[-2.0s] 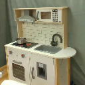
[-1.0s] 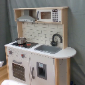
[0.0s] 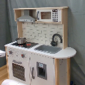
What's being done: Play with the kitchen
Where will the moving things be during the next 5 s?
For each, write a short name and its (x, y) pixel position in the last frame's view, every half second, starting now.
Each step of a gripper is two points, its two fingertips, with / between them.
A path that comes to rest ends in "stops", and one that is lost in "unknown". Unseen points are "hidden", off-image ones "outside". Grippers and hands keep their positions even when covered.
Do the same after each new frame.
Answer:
gripper: outside/(6, 51) (3, 46)/(9, 48) (6, 43)/(12, 44) (9, 40)/(15, 41) (12, 37)/(19, 38) (16, 34)/(22, 34) (19, 31)/(26, 31) (23, 28)/(29, 29) (27, 25)/(34, 26) (31, 21)/(38, 22) (35, 19)/(41, 20)

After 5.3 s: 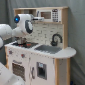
gripper: (35, 19)/(42, 20) (35, 19)/(42, 19) (35, 19)/(42, 19) (35, 19)/(42, 19) (35, 19)/(41, 19) (38, 19)/(38, 19) (37, 19)/(37, 19) (37, 19)/(37, 19) (36, 19)/(36, 19) (35, 19)/(35, 19) (35, 19)/(35, 19)

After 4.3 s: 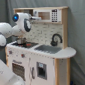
gripper: (36, 19)/(36, 19) (35, 19)/(35, 19) (31, 19)/(38, 19) (31, 14)/(38, 15) (29, 9)/(36, 9) (26, 6)/(33, 7) (24, 4)/(31, 6) (22, 4)/(28, 6) (20, 4)/(26, 7) (18, 5)/(24, 8) (17, 6)/(23, 10)

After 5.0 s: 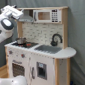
gripper: (17, 6)/(23, 10) (15, 7)/(21, 11) (13, 8)/(19, 12) (11, 9)/(17, 14) (10, 10)/(16, 15) (11, 10)/(16, 16) (11, 10)/(16, 16) (11, 10)/(16, 17) (13, 10)/(17, 17) (16, 10)/(19, 18) (20, 11)/(23, 18)

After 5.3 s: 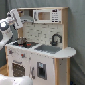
gripper: (22, 12)/(25, 19) (26, 12)/(28, 20) (29, 16)/(29, 16) (32, 16)/(32, 16) (34, 17)/(34, 17) (37, 17)/(37, 17) (37, 18)/(37, 18) (37, 19)/(37, 19) (37, 19)/(37, 19) (39, 19)/(39, 19) (38, 19)/(38, 19)

